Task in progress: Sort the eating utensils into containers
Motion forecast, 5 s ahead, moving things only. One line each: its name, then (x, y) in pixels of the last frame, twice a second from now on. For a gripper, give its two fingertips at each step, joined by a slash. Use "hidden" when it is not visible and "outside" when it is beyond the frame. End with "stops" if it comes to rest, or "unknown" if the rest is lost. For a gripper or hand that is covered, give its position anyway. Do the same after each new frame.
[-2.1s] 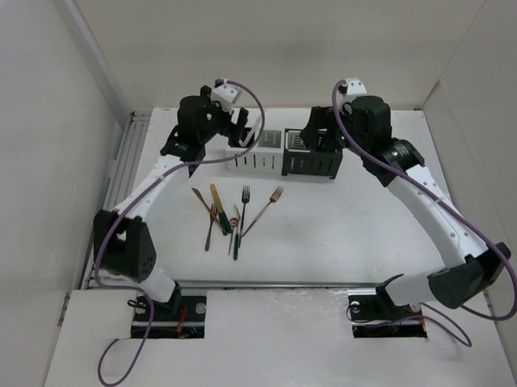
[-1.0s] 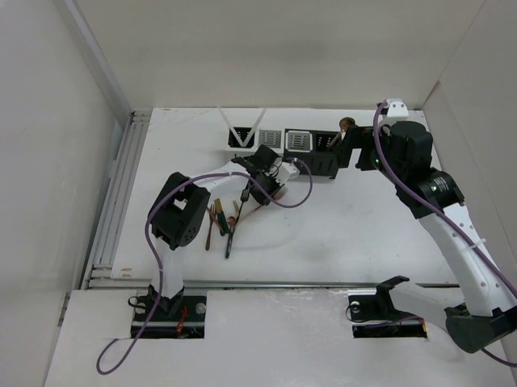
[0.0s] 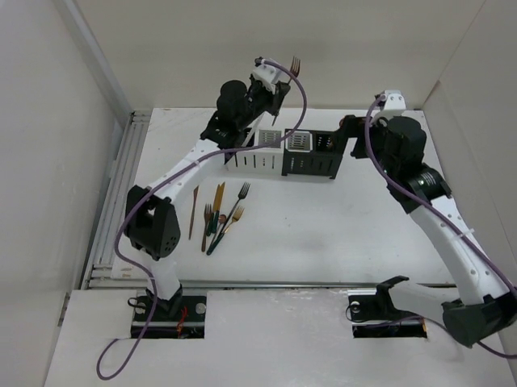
copper fork: (286, 90) (273, 113) (281, 131) stops
gold fork with green handle: (226, 230) (226, 230) (226, 230) (226, 230) (227, 232) (225, 234) (225, 234) (227, 232) (234, 229) hidden (278, 102)
robot's left gripper: (287, 85)/(289, 86) (274, 108)/(275, 108) (266, 109)/(283, 117) (244, 157)/(253, 166) (227, 219)/(232, 230) (220, 227)/(226, 239) (217, 236)/(223, 250) (225, 239)/(227, 243) (228, 237)/(229, 240) (247, 180)/(249, 183) (277, 107)/(280, 108)
robot's right gripper: (332, 133)/(361, 131) (324, 111)/(354, 109) (323, 115)/(353, 113) (317, 150)/(345, 148) (324, 168)/(350, 170) (329, 167)/(355, 171) (328, 169)/(354, 172) (332, 169)/(358, 172) (334, 172)/(361, 175) (332, 164)/(359, 167) (333, 143)/(360, 147)

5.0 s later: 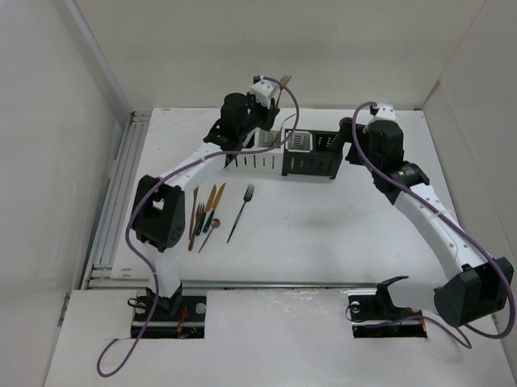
gold fork with green handle: (278, 102) (281, 122) (276, 130) stops
black fork: (241, 213) (241, 213) (241, 213) (241, 213) (247, 212) (256, 174) (278, 99) (280, 115) (282, 130) stops
robot's left gripper: (277, 107)/(280, 109) (275, 124)/(286, 130) (244, 121)/(266, 132) (229, 204)/(248, 216) (249, 208)/(251, 209) (257, 180)/(259, 181) (281, 98)/(283, 99) (276, 108)/(282, 110) (245, 99)/(266, 105) (188, 186)/(204, 190) (185, 202)/(196, 205)
robot's right gripper: (333, 143)/(360, 147) (343, 138)/(372, 141) (344, 148)/(373, 151) (346, 163)/(374, 167) (351, 169)/(379, 174) (362, 169)/(390, 178) (363, 145)/(391, 155) (369, 133)/(398, 141) (369, 143)/(398, 151) (340, 167)/(367, 170) (338, 170)/(365, 173)

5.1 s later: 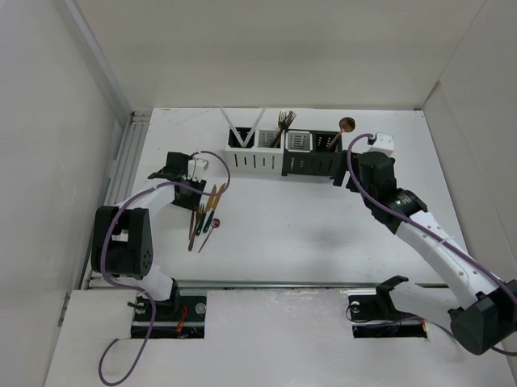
copper knife: (193, 212) (192, 212) (189, 195) hidden (273, 82) (309, 111) (307, 127) (308, 131) stops
robot's left gripper: (186, 204)/(196, 207) (188, 210)/(195, 213) (188, 195)/(190, 196) (174, 102)/(176, 102) (277, 91)/(279, 92) (308, 108)/(309, 109) (302, 131)/(313, 137) (257, 100)/(280, 110) (183, 208)/(202, 222) (185, 234)/(198, 250) (191, 226)/(197, 233)
robot's right gripper: (339, 170)/(366, 174) (341, 167)/(369, 172) (344, 165)/(372, 170) (344, 160)/(372, 165) (375, 139)/(402, 151) (383, 148)/(412, 160) (388, 148)/(419, 159) (367, 162)/(396, 169) (327, 176)/(354, 178) (320, 185)/(348, 188) (327, 184)/(356, 188)

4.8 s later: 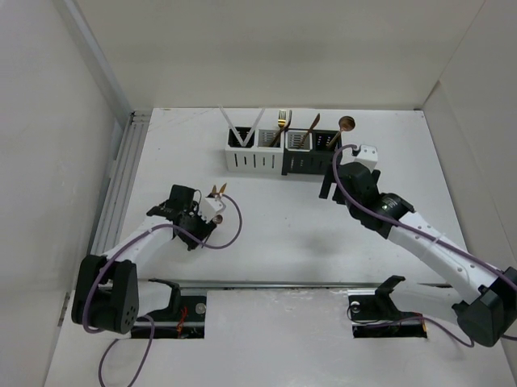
dark brown fork: (195, 227) (193, 222) (199, 183) (253, 131) (272, 121) (259, 137) stops
gold knife with green handle: (207, 210) (220, 208) (229, 211) (229, 211) (229, 211) (229, 211) (229, 211) (229, 210) (228, 209) stops
gold knife with green handle: (214, 208) (227, 210) (236, 214) (236, 214) (236, 214) (236, 214) (236, 213) (239, 210) stops
small copper spoon: (211, 231) (218, 233) stops
robot's left gripper: (188, 229)/(199, 241) (192, 222)/(194, 224) (189, 167)/(191, 168) (265, 94)/(267, 96) (274, 121)/(277, 123) (245, 118)/(261, 128) (212, 215)/(222, 228) (217, 216)/(225, 225) (217, 200)/(223, 206) (214, 212)/(219, 217) (217, 205)/(223, 211)
robot's right gripper: (325, 184)/(353, 188) (329, 184)/(357, 188) (329, 173)/(357, 177) (337, 150)/(365, 155) (346, 147)/(375, 152) (342, 151)/(372, 156) (331, 179)/(359, 185) (340, 181)/(369, 188) (339, 182)/(368, 190) (339, 183)/(368, 189) (343, 184)/(372, 191)

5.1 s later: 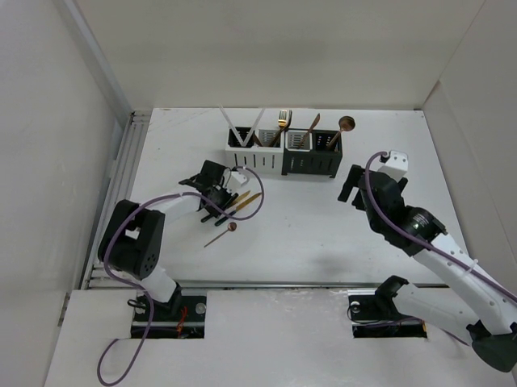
gold knife with green handle: (225, 206) (223, 206) (225, 178) (274, 128) (308, 112) (302, 124) (291, 128) stops
gold knife with green handle: (238, 209) (238, 209) (238, 209) (238, 209) (238, 209) (238, 209) (238, 209) (238, 209) (240, 206) (239, 201) (250, 188)
robot's left gripper: (215, 206)/(221, 212) (217, 210)/(219, 212) (215, 189)/(217, 191) (272, 119)/(274, 121) (306, 122)/(308, 124) (299, 130)/(308, 138) (264, 124)/(279, 138) (217, 217)/(228, 232) (221, 211)/(228, 219) (230, 204)/(232, 207) (233, 198)/(234, 201)
robot's right gripper: (345, 184)/(375, 191) (351, 185)/(380, 193) (348, 187)/(377, 194) (344, 163)/(373, 171) (351, 162)/(380, 170) (359, 167)/(390, 174) (355, 169)/(384, 175) (344, 184)/(372, 190) (354, 186)/(383, 195) (353, 188)/(382, 197) (349, 183)/(378, 190)

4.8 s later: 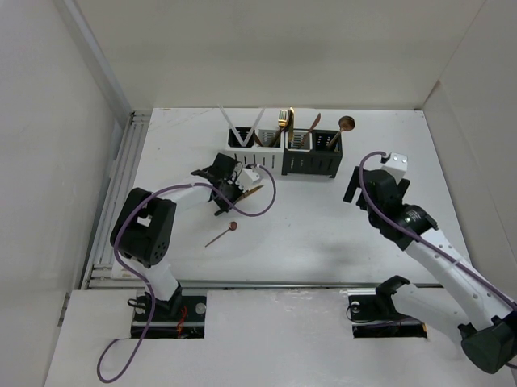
gold knife with green handle: (239, 200) (268, 167) (306, 120) (312, 125) (308, 131) stops
small copper spoon: (221, 234) (221, 234) (221, 234) (221, 234) (221, 234) (221, 234) (221, 234) (234, 206) (248, 178) (283, 126) (325, 125)
robot's left gripper: (230, 204)/(232, 207) (257, 170)/(258, 174) (302, 122)/(304, 125) (302, 133)/(305, 135) (291, 127)/(306, 138) (231, 175)/(245, 201) (207, 219)/(218, 242) (222, 226)/(225, 231) (231, 220)/(232, 221) (286, 120)/(288, 122) (329, 122)/(330, 123)
robot's right gripper: (352, 187)/(381, 195) (353, 174)/(381, 182) (361, 154)/(390, 163) (371, 152)/(402, 159) (376, 158)/(408, 164) (362, 173)/(393, 178) (359, 176)/(389, 183) (366, 179)/(396, 188) (365, 178)/(395, 188) (360, 171)/(389, 180) (367, 169)/(397, 180)

